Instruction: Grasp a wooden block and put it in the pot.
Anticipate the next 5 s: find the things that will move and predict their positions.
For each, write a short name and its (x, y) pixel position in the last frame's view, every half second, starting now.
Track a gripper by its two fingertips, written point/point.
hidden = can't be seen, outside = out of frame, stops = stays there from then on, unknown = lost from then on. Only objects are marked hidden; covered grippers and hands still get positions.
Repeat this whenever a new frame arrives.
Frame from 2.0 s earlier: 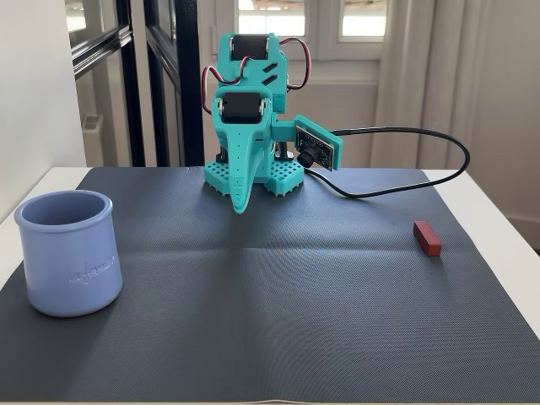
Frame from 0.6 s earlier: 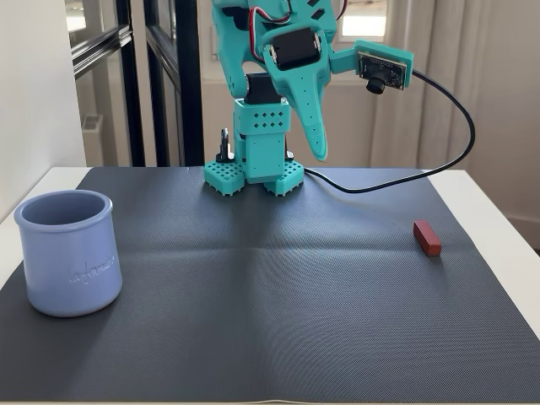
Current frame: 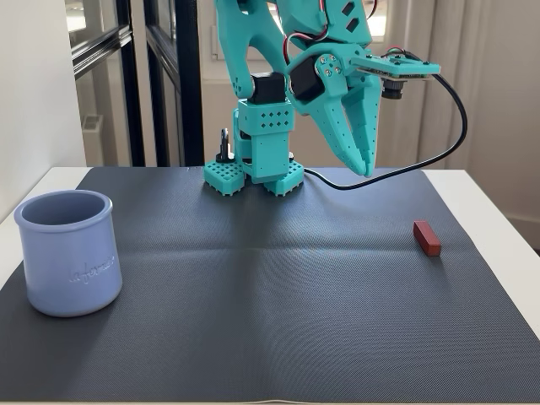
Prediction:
red wooden block: (427, 238) (427, 238) (427, 238) (427, 238) (427, 238) (427, 238) (427, 238) (426, 235) (423, 231) (403, 220) (303, 196)
gripper: (366, 176)/(365, 177) (352, 217)/(351, 217) (402, 205)/(402, 205) (432, 193)/(431, 193) (433, 202)/(397, 206) (456, 218)/(419, 223) (454, 232)/(417, 235) (447, 241)/(410, 242) (439, 241)/(431, 241) (413, 223)/(403, 225) (304, 200)/(293, 200)

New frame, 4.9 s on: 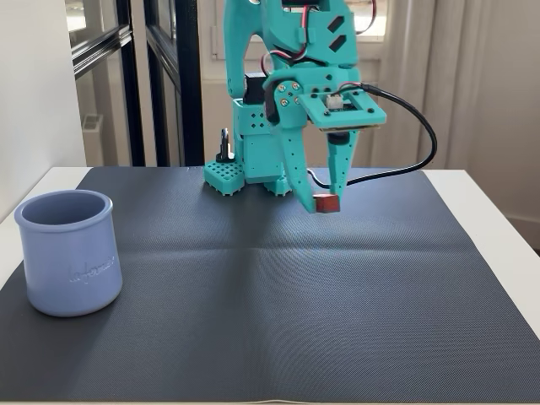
red wooden block: (326, 202) (214, 170) (116, 157) (92, 169) (72, 178) hidden hidden hidden hidden hidden hidden
gripper: (326, 207)/(316, 208) (218, 178)/(207, 177) (121, 167)/(111, 162) (87, 187)/(77, 182) (80, 189)/(70, 184) (97, 192)/(94, 190) (235, 121)/(235, 120) (248, 105)/(248, 104) (238, 162)/(238, 162) (241, 199)/(240, 198) (242, 207)/(242, 207)

